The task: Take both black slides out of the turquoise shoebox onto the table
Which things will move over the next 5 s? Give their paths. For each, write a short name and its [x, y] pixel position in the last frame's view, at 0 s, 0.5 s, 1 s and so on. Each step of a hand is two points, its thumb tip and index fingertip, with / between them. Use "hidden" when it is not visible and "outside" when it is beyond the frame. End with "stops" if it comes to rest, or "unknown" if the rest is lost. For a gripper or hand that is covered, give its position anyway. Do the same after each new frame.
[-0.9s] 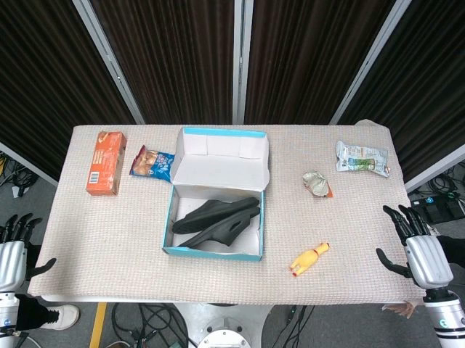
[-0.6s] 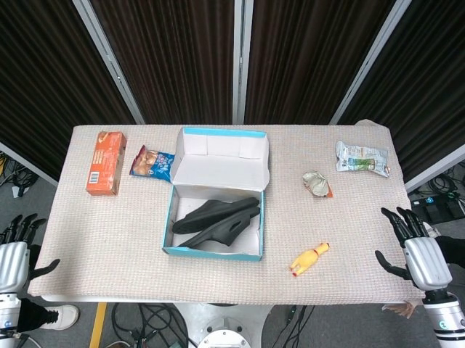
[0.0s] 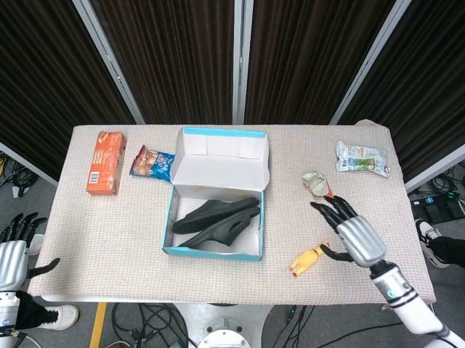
black slide: [223, 228] [223, 228] [223, 228] [223, 229] [226, 229] [232, 216] [272, 196] [325, 219] [322, 204] [320, 194] [320, 194]
left robot hand: [60, 259]/[47, 218] [55, 262]/[41, 222] [57, 263]/[44, 223] [60, 264]/[46, 224] [60, 264]/[46, 225] [61, 263]/[48, 224] [65, 259]/[52, 220] [69, 257]/[58, 217] [89, 237]/[85, 195] [134, 224]/[141, 182] [195, 228]/[211, 190]
right robot hand: [320, 245]/[310, 203] [220, 233]/[206, 196] [213, 245]/[190, 202] [212, 245]/[189, 207] [211, 241]/[193, 212] [222, 229]/[206, 201] [280, 206]/[272, 176] [328, 228]/[320, 195] [334, 213]/[329, 167] [350, 201]/[351, 148] [367, 199]/[376, 146]

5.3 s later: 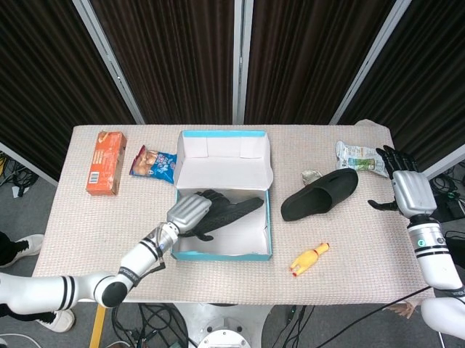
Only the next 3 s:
black slide: [219, 217] [219, 217] [220, 217] [219, 217] [165, 186] [149, 206] [150, 206]
left robot hand: [213, 238]/[226, 202] [220, 232]/[238, 198] [217, 231]/[232, 204] [211, 230]/[227, 205] [147, 209]/[160, 174] [129, 217]/[141, 189] [141, 223]/[142, 181]
right robot hand: [368, 201]/[376, 149] [370, 202]/[379, 150] [371, 203]/[381, 152] [372, 202]/[382, 150] [371, 202]/[381, 149] [370, 204]/[381, 152] [376, 207]/[387, 155]

